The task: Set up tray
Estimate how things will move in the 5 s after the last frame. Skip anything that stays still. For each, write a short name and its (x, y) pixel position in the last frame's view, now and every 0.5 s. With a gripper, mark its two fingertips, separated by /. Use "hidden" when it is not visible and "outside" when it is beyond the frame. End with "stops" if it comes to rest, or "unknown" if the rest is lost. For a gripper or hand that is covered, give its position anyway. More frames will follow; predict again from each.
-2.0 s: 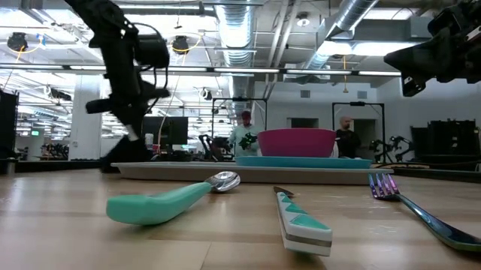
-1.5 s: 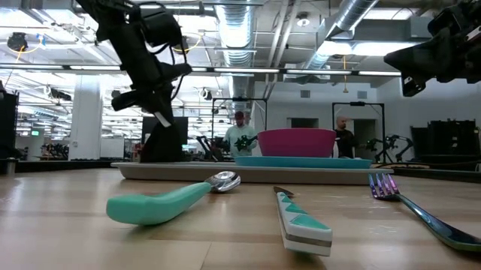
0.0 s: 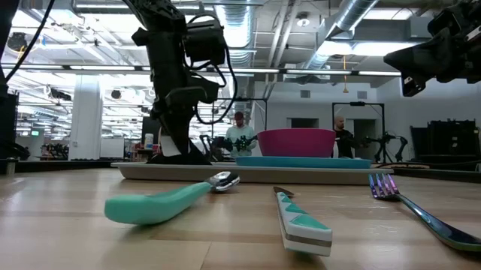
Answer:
robot's left gripper: (183, 154)/(183, 154) (183, 153)/(185, 154) (188, 153)/(193, 152) (196, 150)/(205, 145) (270, 53)/(283, 32) outside (274, 12)/outside (279, 62)/(300, 37) (316, 90)/(348, 64) (348, 84)/(385, 56) (384, 130)/(435, 105)
robot's right gripper: (386, 58)/(385, 59) (386, 58)/(385, 59) (386, 58)/(385, 59) (386, 58)/(385, 59) (386, 58)/(385, 59) (386, 57)/(385, 57) (387, 34)/(386, 36) (381, 47)/(381, 48) (381, 54)/(381, 55) (386, 59)/(386, 60) (388, 57)/(387, 59)

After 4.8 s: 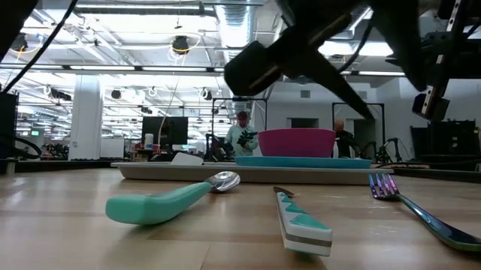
robot's left gripper: (371, 116)/(416, 90) (354, 147)/(400, 128) (346, 17)/outside outside (188, 39)/(201, 30) (197, 48)/(201, 29) (189, 53)/(185, 31) (177, 80)/(172, 60) (182, 73)/(177, 55) (160, 67)/(149, 47) (164, 83)/(156, 67)
robot's right gripper: (388, 58)/(387, 59) (388, 58)/(388, 59) (388, 57)/(388, 59) (385, 63)/(385, 64) (374, 70)/(374, 71) (371, 67)/(371, 69) (344, 60)/(345, 61) (367, 80)/(368, 81) (330, 68)/(331, 69) (320, 80)/(322, 82) (363, 96)/(364, 96)

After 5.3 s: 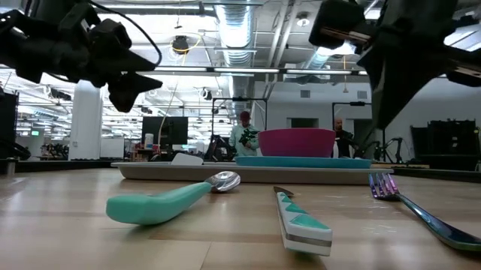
iridescent metal fork: (423, 213) (423, 213) (423, 213) (423, 213) (423, 213) (423, 213) (423, 213) (423, 213) (416, 214) (371, 183) (316, 145)
robot's left gripper: (161, 82)/(155, 68) (152, 78)/(146, 63) (151, 78)/(145, 64) (150, 74)/(145, 58) (150, 74)/(144, 57) stops
robot's right gripper: (380, 129)/(380, 129) (407, 132)/(407, 132) (390, 116)/(400, 119) (346, 108)/(378, 121) (379, 146)/(423, 155) (367, 172)/(407, 174) (383, 182)/(422, 182) (391, 225)/(436, 226) (411, 225)/(414, 225) (379, 209)/(380, 208) (320, 148)/(320, 148)

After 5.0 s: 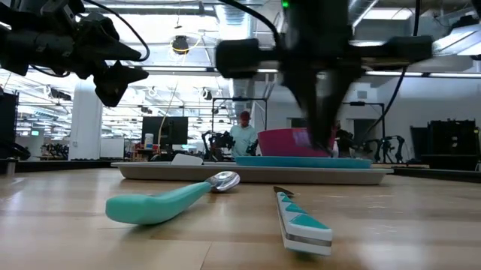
iridescent metal fork: (316, 145) (238, 102) (200, 103) (184, 98) (175, 92) (178, 94) (174, 91) (160, 79) (153, 72) (153, 75) (160, 92)
robot's left gripper: (148, 73)/(141, 57) (148, 72)/(140, 58) (149, 73)/(142, 59) (152, 98)/(154, 83) (159, 92)/(162, 77) (169, 91)/(174, 77) (165, 79)/(167, 63) (159, 84)/(162, 69) (165, 79)/(168, 65) (167, 74)/(167, 74) (159, 91)/(159, 91)
robot's right gripper: (320, 148)/(320, 148) (231, 105)/(231, 105) (200, 103)/(200, 103) (186, 91)/(186, 91) (178, 82)/(178, 82) (183, 86)/(183, 86) (177, 82)/(177, 82) (166, 70)/(166, 70) (161, 63)/(161, 63) (162, 64)/(162, 64) (165, 71)/(170, 75)

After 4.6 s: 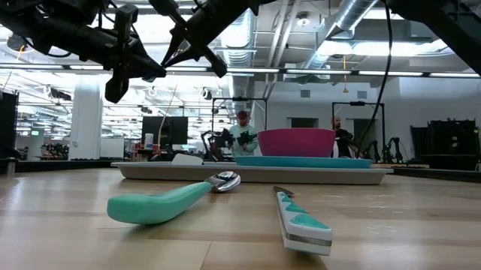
iridescent metal fork: (153, 75) (162, 96) (170, 118) (172, 134) (169, 148) (166, 161) stops
robot's left gripper: (167, 74)/(167, 74) (158, 92)/(158, 92) (171, 123)/(171, 123) (178, 153)/(178, 153) (168, 165)/(168, 164) (167, 166)/(168, 165) (168, 164)/(169, 163) (164, 168)/(174, 160) (163, 168)/(174, 159) (174, 159)/(184, 150) (163, 158)/(174, 152)
robot's right gripper: (162, 64)/(163, 64) (169, 69)/(174, 74) outside outside outside outside outside outside outside outside outside

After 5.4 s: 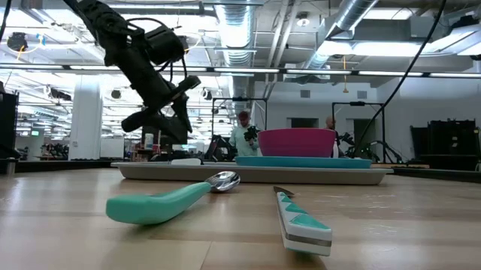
robot's left gripper: (182, 140)/(192, 133) (187, 134)/(195, 128) (212, 112)/(218, 104) (166, 145)/(173, 143) (168, 144)/(175, 141) (194, 85)/(198, 80) (186, 28)/(187, 21) (165, 33)/(165, 24) (148, 33)/(147, 25) (141, 41)/(139, 33) (128, 30)/(125, 20)
robot's right gripper: outside outside outside outside outside (283, 24)/(286, 26) (291, 34)/(293, 40) (313, 36)/(314, 43) (310, 33)/(311, 42) (308, 32)/(311, 41) (290, 63)/(298, 72)

